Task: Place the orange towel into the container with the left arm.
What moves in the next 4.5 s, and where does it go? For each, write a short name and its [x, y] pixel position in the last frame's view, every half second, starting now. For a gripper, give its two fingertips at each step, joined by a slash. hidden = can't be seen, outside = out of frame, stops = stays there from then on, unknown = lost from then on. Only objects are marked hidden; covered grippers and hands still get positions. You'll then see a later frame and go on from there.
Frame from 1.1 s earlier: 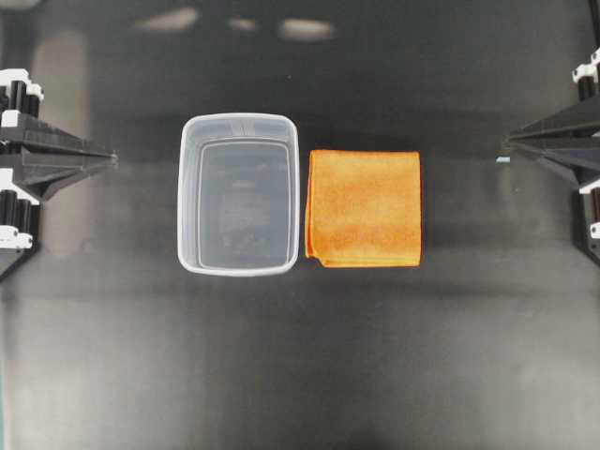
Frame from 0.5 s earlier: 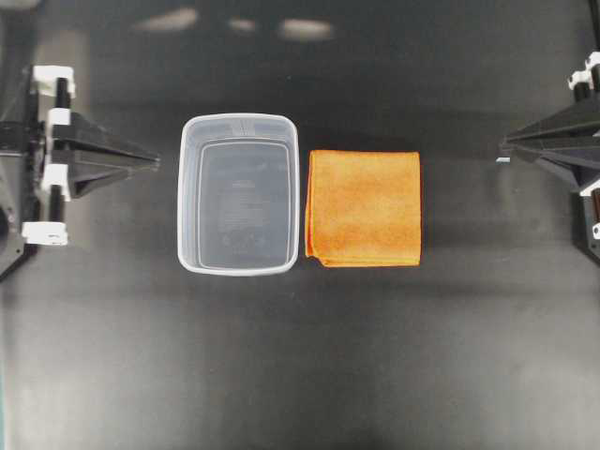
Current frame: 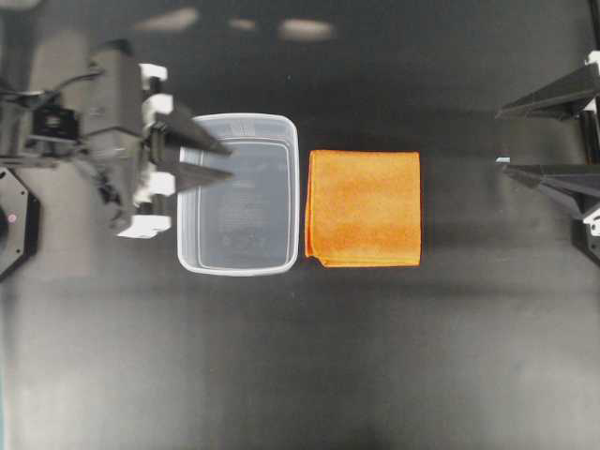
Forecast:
orange towel: [364, 208] [364, 208] [364, 208] [364, 208] [362, 220] [371, 187] [253, 174] [243, 178] [246, 193] [243, 202]
robot's left gripper: [253, 149]/[254, 181] [334, 133]/[337, 207] [399, 163]/[398, 227] [389, 194]/[382, 251] [377, 227]/[376, 235] [407, 179]/[406, 190] [273, 154]/[272, 165] [263, 160]/[262, 172] [263, 133]/[260, 205] unknown
robot's right gripper: [530, 197]/[523, 124] [548, 197]/[540, 124] [558, 197]/[550, 124] stops

